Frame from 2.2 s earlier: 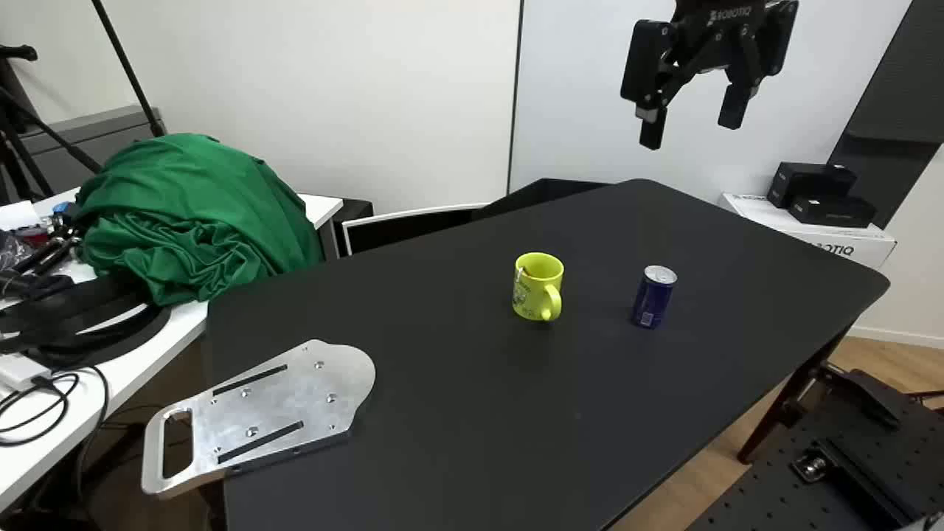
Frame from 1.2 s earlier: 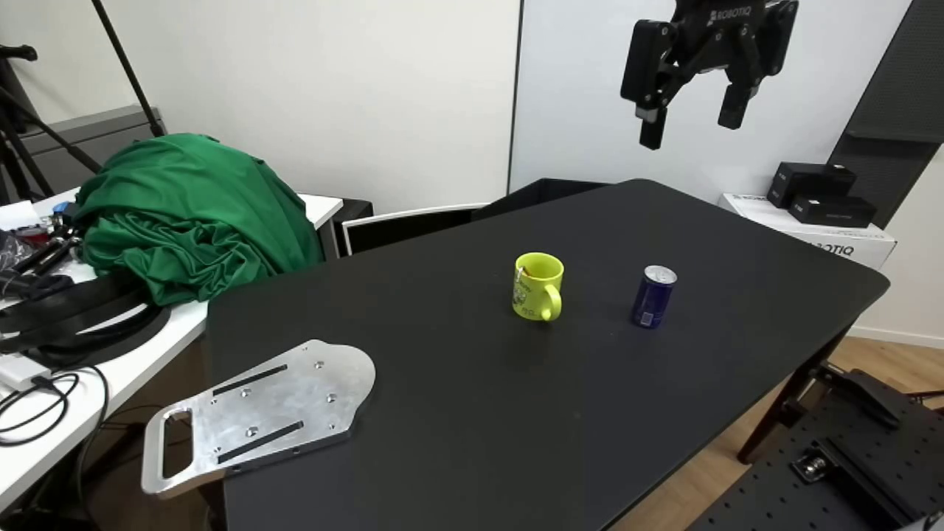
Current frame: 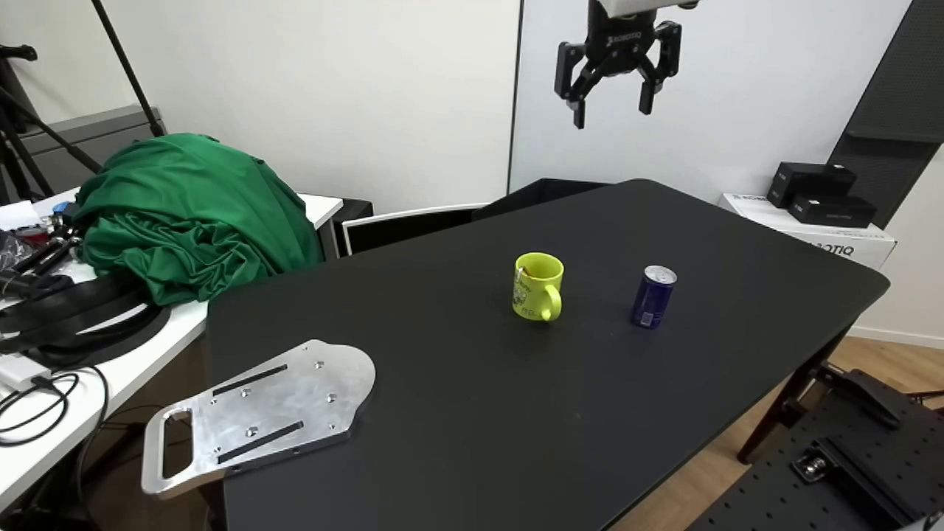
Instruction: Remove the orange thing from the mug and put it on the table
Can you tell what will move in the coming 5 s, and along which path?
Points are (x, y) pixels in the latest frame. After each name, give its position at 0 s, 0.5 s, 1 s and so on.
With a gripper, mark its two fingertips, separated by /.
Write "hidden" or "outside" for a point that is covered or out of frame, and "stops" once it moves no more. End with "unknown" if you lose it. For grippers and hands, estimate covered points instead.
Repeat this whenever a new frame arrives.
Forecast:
gripper: (642, 110)/(582, 123) (590, 140)/(535, 146) (555, 193)/(504, 197) (542, 210)/(492, 212) (542, 210)/(491, 213) (542, 213)/(492, 216) (542, 235)/(492, 234) (543, 261)/(496, 256) (538, 271)/(492, 262) (531, 281)/(496, 275) (517, 289)/(505, 287)

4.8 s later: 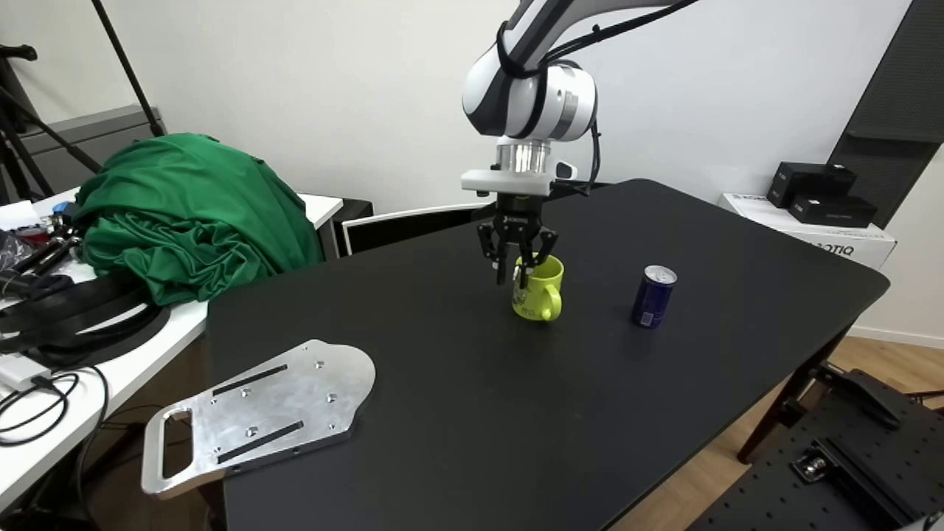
orange pen: (531, 283) (527, 279) (523, 275) (521, 272) (521, 255) (522, 229) (522, 204) (542, 169) (586, 149) (622, 157) (622, 187)
gripper: (523, 287)/(501, 283) (511, 288)/(509, 287) (511, 287)/(496, 284) (503, 283)/(498, 282) (504, 283)/(500, 282) (500, 249)/(496, 249) (497, 217)/(492, 217) (525, 184)/(521, 184) (569, 165)/(565, 165) (605, 172)/(602, 172) (606, 206)/(603, 206)

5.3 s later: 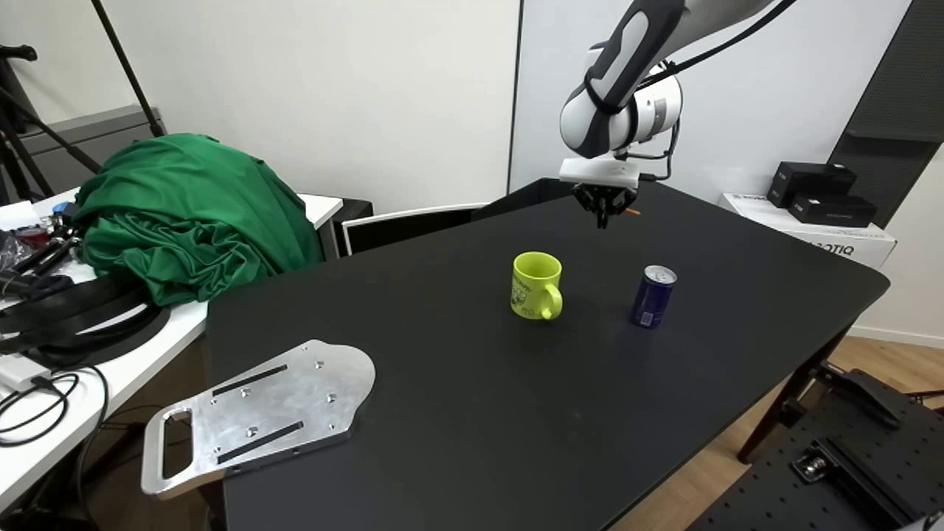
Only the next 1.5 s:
orange pen: (621, 208) (622, 226) (624, 239) (623, 248)
gripper: (604, 225)/(601, 225) (605, 245)/(602, 244) (607, 256)/(604, 255) (609, 255)/(594, 254)

